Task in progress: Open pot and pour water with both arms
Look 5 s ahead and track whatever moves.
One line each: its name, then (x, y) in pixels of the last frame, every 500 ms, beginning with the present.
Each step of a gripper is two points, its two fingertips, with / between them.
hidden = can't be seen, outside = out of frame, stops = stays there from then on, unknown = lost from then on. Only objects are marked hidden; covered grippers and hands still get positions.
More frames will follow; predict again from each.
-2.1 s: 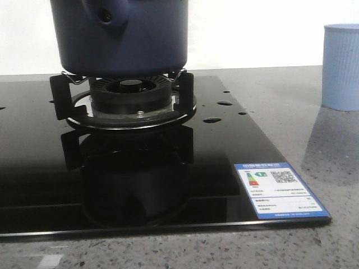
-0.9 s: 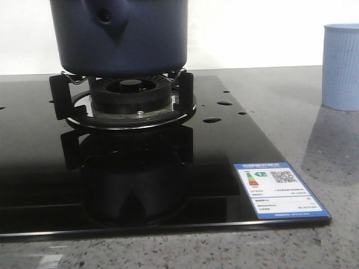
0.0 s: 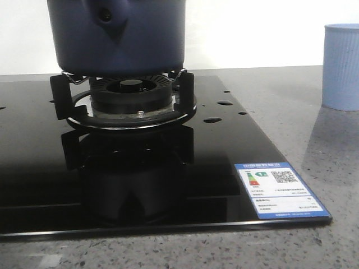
light blue ribbed cup: (343, 68) (343, 68) (343, 67) (343, 65) (336, 49) (303, 2) hidden hidden hidden hidden hidden
right gripper: outside (345, 73)/(358, 68) (328, 76)/(350, 70) (313, 72)/(338, 68) (313, 64)/(338, 62) outside outside outside outside outside outside

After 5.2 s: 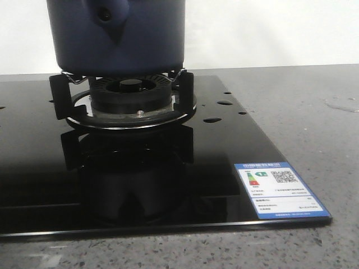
light blue ribbed cup: hidden hidden hidden hidden hidden (343, 39) (335, 59) (332, 64) (333, 65) stops
right gripper: outside outside outside outside outside (317, 48)/(340, 46) (306, 71)/(331, 67) (300, 75)/(329, 71) (309, 79)/(341, 72) (333, 76)/(355, 70) outside

